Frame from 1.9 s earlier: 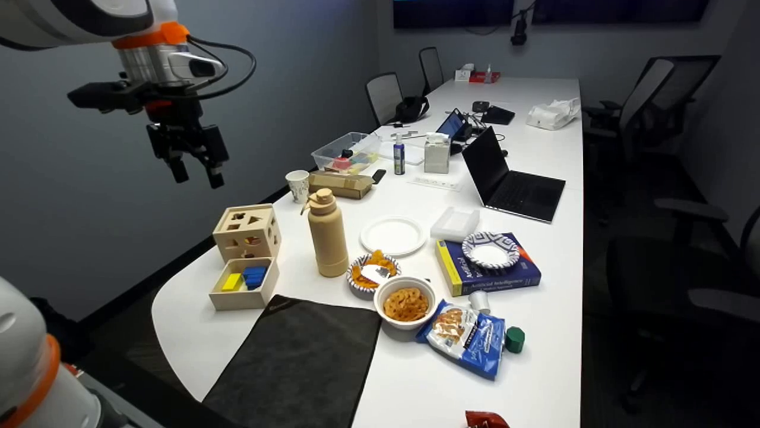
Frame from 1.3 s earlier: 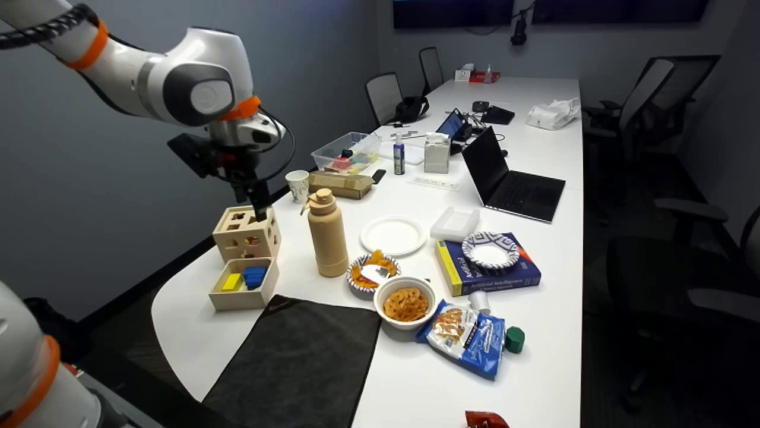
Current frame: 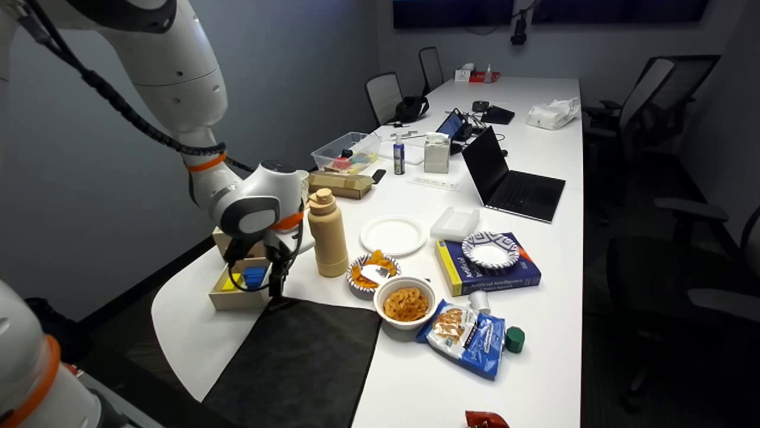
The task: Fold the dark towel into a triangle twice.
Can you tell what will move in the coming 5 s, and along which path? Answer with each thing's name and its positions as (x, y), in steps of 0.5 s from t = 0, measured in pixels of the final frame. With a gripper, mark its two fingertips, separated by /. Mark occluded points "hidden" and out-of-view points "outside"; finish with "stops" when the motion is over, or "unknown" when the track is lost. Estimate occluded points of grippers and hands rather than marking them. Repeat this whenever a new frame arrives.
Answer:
dark towel: (293, 371) (293, 366) (293, 361) (295, 354) (296, 346) (298, 333) (299, 323) (300, 327) (301, 331) (302, 335) (303, 338)
gripper: (278, 300)/(284, 275) (281, 312)/(288, 288) (285, 307)/(289, 294) (288, 298)/(289, 297) (297, 285)/(298, 283) (296, 259)/(296, 258) (305, 271)/(306, 270) (306, 289)/(306, 287) (299, 301)/(300, 299) (314, 316)/(315, 314) (312, 328)/(313, 326)

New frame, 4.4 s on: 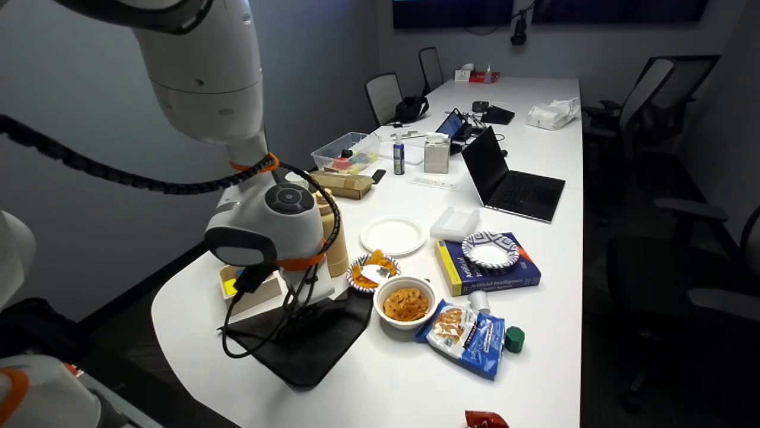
dark towel: (302, 334) (303, 337) (304, 340) (307, 344) (314, 353) stops
gripper: (311, 313)/(312, 312) (315, 325)/(316, 323) (303, 341)/(304, 340) (307, 360)/(308, 358) (317, 367)/(321, 363) (321, 374)/(323, 372) (305, 365)/(319, 348) (266, 342)/(289, 310) (230, 336)/(255, 308) (218, 344)/(246, 316) (208, 348)/(237, 321)

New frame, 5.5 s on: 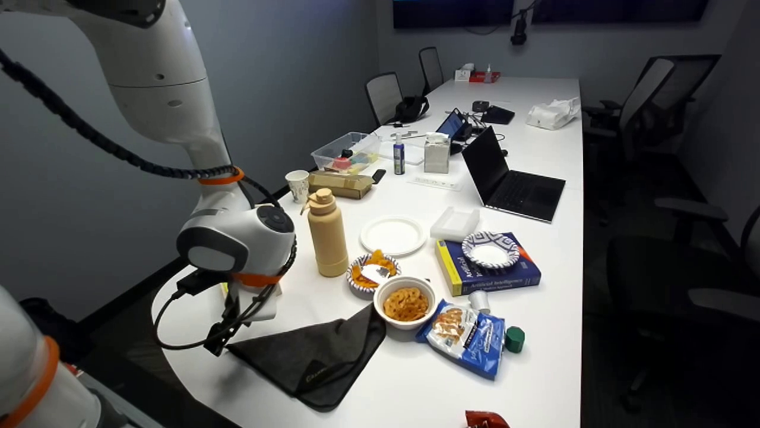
dark towel: (316, 355) (316, 355) (316, 355) (314, 353) (295, 344) (274, 339) (279, 340) (284, 341) (289, 341) (296, 340) (305, 338)
gripper: (216, 353)/(244, 325) (227, 356)/(246, 336) (237, 352)/(241, 347) (241, 339)/(242, 338) (220, 317)/(221, 317) (195, 319)/(196, 318) (220, 320)/(221, 319) (249, 312)/(249, 311) (268, 313)/(268, 312) (289, 313)/(289, 312) (301, 309)/(301, 308)

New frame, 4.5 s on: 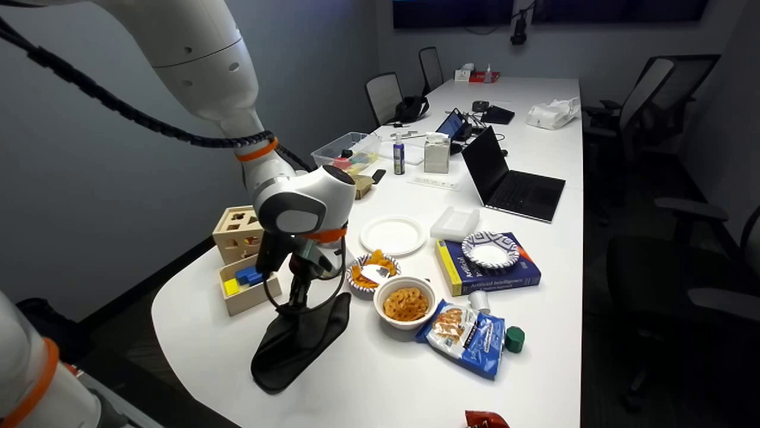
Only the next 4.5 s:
dark towel: (297, 340) (306, 338) (311, 336) (317, 335) stops
gripper: (291, 312)/(291, 312) (301, 309)/(301, 308) (309, 309)/(309, 308) (315, 307)/(315, 306) (325, 312)/(325, 312) (331, 321)/(330, 309) (335, 326)/(335, 320) (338, 331)/(339, 310) (336, 322)/(338, 297) (317, 306)/(319, 279)

